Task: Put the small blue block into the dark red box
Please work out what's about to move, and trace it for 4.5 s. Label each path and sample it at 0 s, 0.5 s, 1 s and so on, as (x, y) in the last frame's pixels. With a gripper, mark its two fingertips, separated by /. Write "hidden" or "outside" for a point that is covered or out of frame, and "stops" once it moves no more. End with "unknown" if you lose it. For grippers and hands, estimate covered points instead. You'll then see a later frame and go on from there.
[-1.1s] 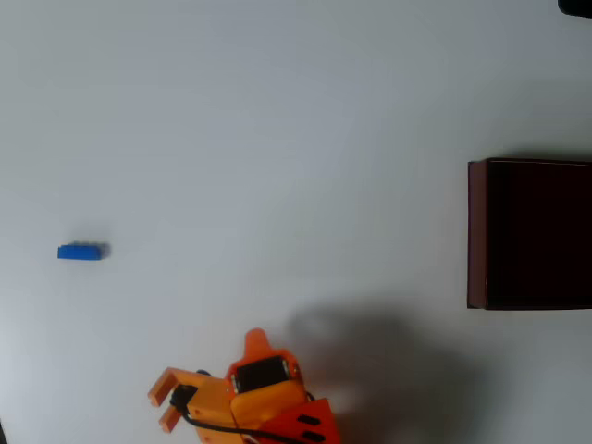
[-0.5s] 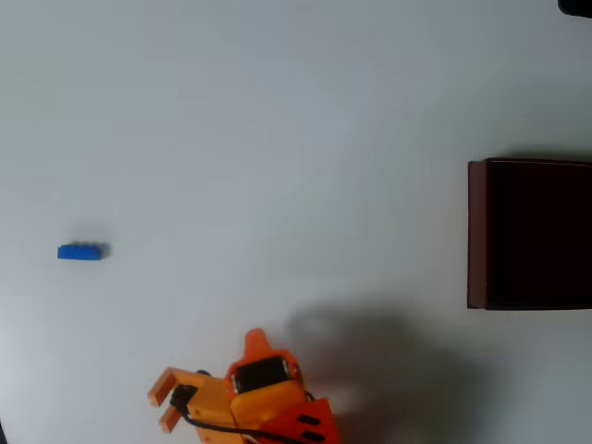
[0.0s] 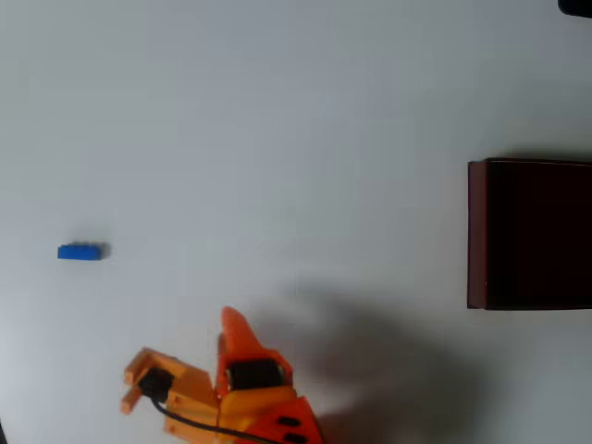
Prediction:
small blue block: (80, 252) (80, 252) (80, 252) (80, 252) (80, 252) (196, 265) (390, 286) hidden hidden (561, 233)
orange robot gripper: (227, 308)/(222, 335) (134, 290)/(132, 319) (67, 246)/(70, 278) (71, 232)/(73, 268) (84, 238)/(79, 263) (207, 257)/(194, 276) (409, 284)/(384, 301) (549, 247)/(525, 257) (466, 242)/(452, 260) (385, 246)/(377, 272)

